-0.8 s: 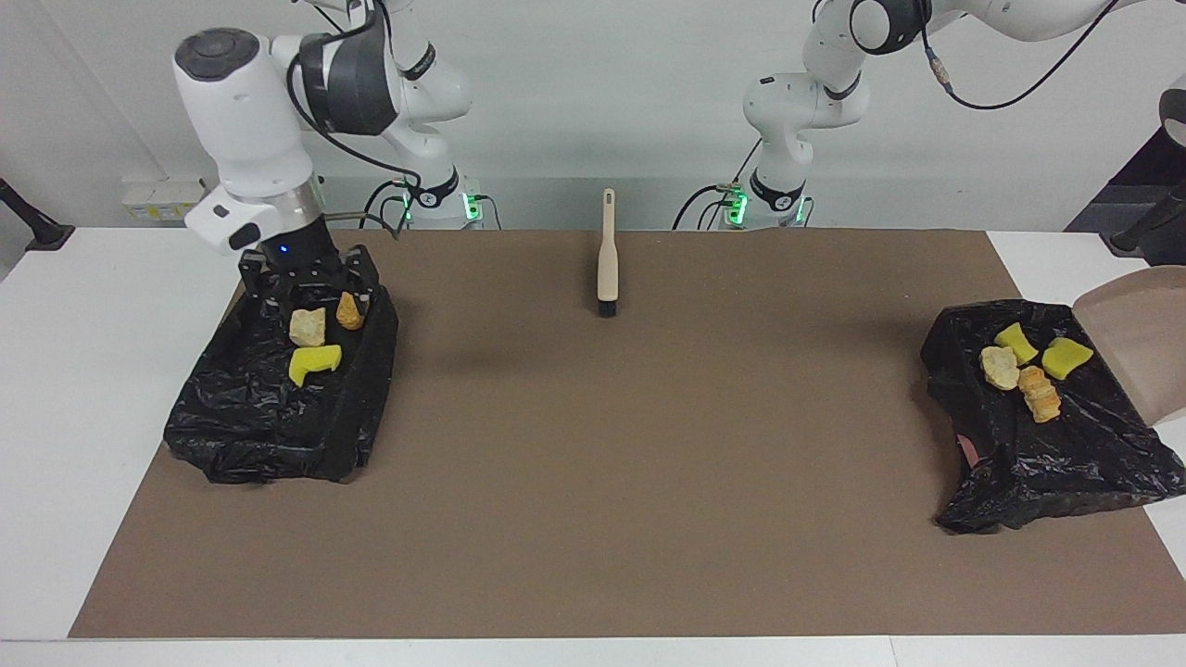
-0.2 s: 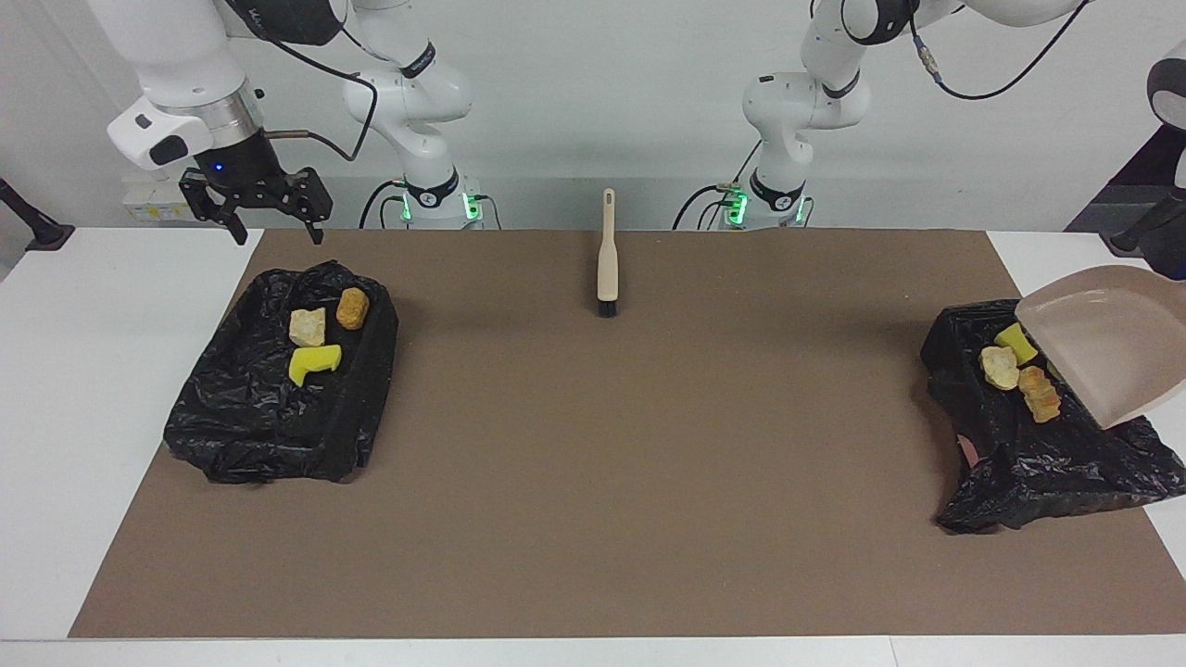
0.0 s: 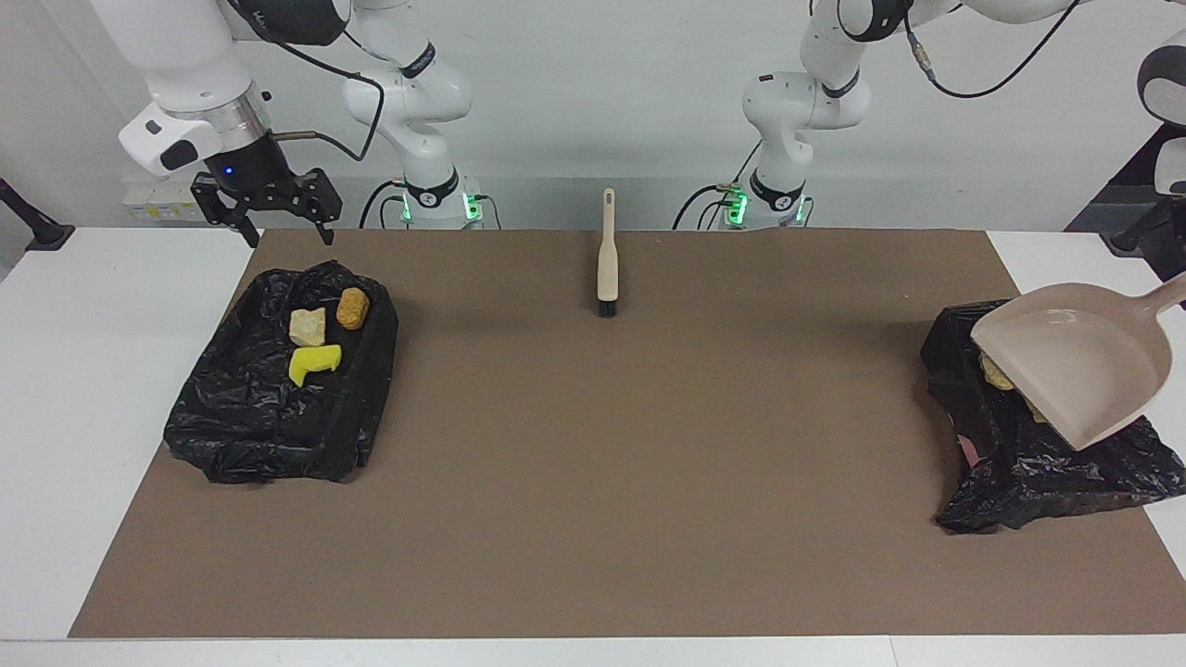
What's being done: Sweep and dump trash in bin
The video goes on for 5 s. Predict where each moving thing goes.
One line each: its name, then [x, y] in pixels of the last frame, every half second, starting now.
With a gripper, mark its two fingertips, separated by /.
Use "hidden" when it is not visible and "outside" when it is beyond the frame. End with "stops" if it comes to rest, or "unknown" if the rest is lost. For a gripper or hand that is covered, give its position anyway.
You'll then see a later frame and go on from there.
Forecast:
beige dustpan: [1084, 356] [967, 398] [810, 447] [709, 456] [650, 444] [629, 441] stops
robot's left gripper: outside [1041, 295]/[1065, 307] [834, 335]/[856, 341] [688, 366]/[706, 365] [623, 349]/[641, 350] [612, 357]/[633, 358] [621, 325]/[671, 326] [732, 258]/[788, 264] [842, 256]/[901, 266] [933, 237]/[998, 243] [961, 203]/[1030, 206]

